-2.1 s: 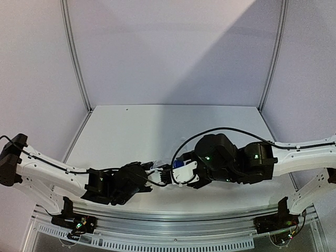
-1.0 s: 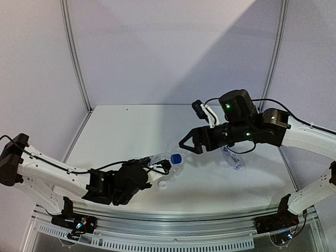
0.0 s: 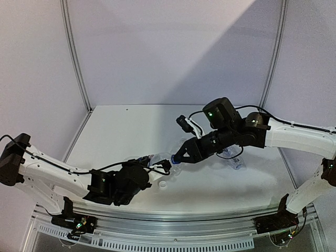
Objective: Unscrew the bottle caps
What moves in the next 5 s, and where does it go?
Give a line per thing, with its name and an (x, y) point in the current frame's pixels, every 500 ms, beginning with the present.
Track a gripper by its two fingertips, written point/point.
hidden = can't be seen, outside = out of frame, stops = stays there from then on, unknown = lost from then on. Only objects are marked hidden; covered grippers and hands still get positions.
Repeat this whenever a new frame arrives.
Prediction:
Pepsi bottle with blue label: (149, 165) (153, 170) (153, 169) (152, 168) (152, 166) (160, 170) (162, 172) (162, 170) (161, 168) stops
blue bottle cap: (176, 159) (184, 166) (182, 164) (176, 156) (168, 145) (173, 149) (174, 152) (172, 149) (170, 146) (176, 151) (176, 150)
robot's left gripper: (147, 158)/(149, 162) (155, 162)/(157, 166) (155, 163)/(156, 167) (153, 159)/(156, 164) (156, 160)/(158, 164) (163, 168)/(165, 172) (165, 171)/(167, 176) (163, 167)/(165, 172) (162, 165)/(164, 169) (162, 169)/(164, 173) (162, 168)/(164, 172)
robot's right gripper: (175, 160)/(179, 158) (184, 171)/(185, 162) (190, 175)/(189, 157) (199, 136)/(214, 111) (181, 157)/(190, 137) (171, 161)/(178, 141) (171, 155)/(180, 136) (173, 149)/(184, 131) (183, 145)/(195, 129) (174, 148)/(184, 133) (171, 150)/(177, 142)

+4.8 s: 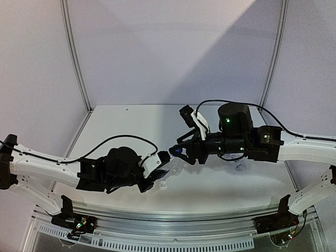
robot's right gripper: (170, 150)/(178, 141) (173, 150)/(178, 144) (177, 151)/(181, 145) (173, 157)/(179, 147) (172, 148)/(179, 140) (172, 147)/(179, 139) (175, 147)/(181, 141) (175, 152)/(183, 142) (167, 145)/(174, 138) (171, 149)/(177, 143) (177, 152)/(181, 146)

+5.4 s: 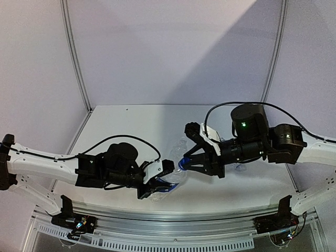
Pepsi bottle with blue label: (167, 183) (176, 194) (164, 225) (165, 199) (136, 150) (127, 143) (122, 140) (140, 153) (161, 165) (168, 172) (170, 175)
blue bottle cap: (185, 163) (198, 173) (209, 170) (206, 142) (205, 139) hidden hidden (209, 169) stops
robot's left gripper: (170, 183)/(170, 188) (179, 199)/(178, 203) (166, 233)/(161, 235) (167, 203)/(166, 207) (137, 148)/(140, 151) (124, 141)/(127, 142) (124, 140)/(127, 141) (143, 153)/(145, 155) (165, 168)/(166, 170) (173, 177)/(173, 179) (173, 178)/(173, 181)
robot's right gripper: (184, 164)/(185, 156) (197, 175)/(197, 165) (209, 176)/(206, 165) (204, 145)/(207, 136) (203, 140)/(208, 136) (205, 156)/(209, 153) (204, 170)/(212, 165) (202, 148)/(210, 141) (188, 148)/(193, 138) (175, 154)/(179, 144) (174, 150)/(176, 145)

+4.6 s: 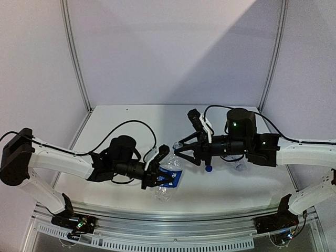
Pepsi bottle with blue label: (170, 174) (170, 175) (186, 155) (205, 132) (210, 133) (211, 135) stops
robot's left gripper: (173, 177)/(173, 180) (172, 175)/(174, 183) (155, 151)/(165, 169) (145, 146)/(159, 161) stops
robot's right gripper: (175, 153)/(179, 144) (174, 150)/(176, 145) (189, 130)/(195, 125) (207, 106)/(214, 104) (212, 110)/(218, 108) (212, 113)/(218, 111) (211, 112)/(218, 110) (209, 112)/(219, 110) (208, 113)/(221, 110) (209, 113)/(222, 110) (210, 111)/(226, 107)

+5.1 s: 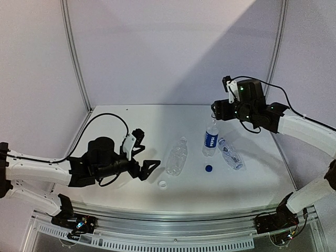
clear unlabeled plastic bottle: (177, 157) (177, 157) (177, 157) (178, 158) (179, 158) (180, 158) (180, 157) (179, 156) (172, 155) (162, 155) (159, 158)
white cap with blue logo: (183, 140) (183, 140) hidden (185, 140) (189, 140) (192, 141) (194, 141) (195, 142) (189, 140) (179, 138) (177, 142)
robot's left gripper: (145, 148)/(160, 162) (166, 148)/(179, 156) (169, 149)/(185, 153) (169, 153)/(185, 159) (169, 157)/(185, 165) (171, 152)/(187, 164) (171, 150)/(186, 163) (168, 151)/(182, 165) (164, 155)/(174, 167) (154, 145)/(165, 158) (152, 158)/(158, 177)
robot's right gripper: (212, 106)/(229, 104) (220, 119)/(234, 116) (226, 122)/(238, 118) (226, 122)/(239, 118) (226, 122)/(239, 118) (226, 122)/(239, 118) (226, 122)/(239, 118) (225, 123)/(238, 119) (225, 123)/(238, 119) (224, 124)/(237, 119) (201, 138)/(208, 132)

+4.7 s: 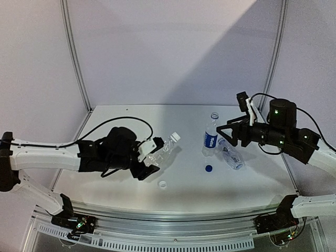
clear unlabeled plastic bottle: (158, 155) (159, 161) (161, 167) (162, 168) (164, 174) (174, 184) (169, 180) (156, 160) (153, 157) stops
white cap with blue logo: (175, 137) (180, 146) (185, 155) (186, 157) (187, 165) (201, 175) (190, 165) (177, 147) (174, 143) (174, 145) (175, 146)
robot's left gripper: (150, 153)/(159, 169) (157, 160)/(163, 179) (156, 160)/(162, 178) (157, 161)/(162, 179) (158, 165)/(161, 182) (174, 186)/(171, 204) (171, 180)/(171, 195) (157, 160)/(158, 162) (154, 155)/(155, 157) (154, 156)/(155, 158) (158, 161)/(159, 163)
robot's right gripper: (217, 129)/(227, 123) (199, 136)/(204, 131) (189, 153)/(194, 150) (187, 158)/(189, 157) (186, 164)/(187, 162) (206, 180)/(205, 172) (191, 168)/(192, 141) (185, 150)/(192, 134) (175, 142)/(184, 137) (175, 144)/(179, 143) (181, 152)/(183, 145)

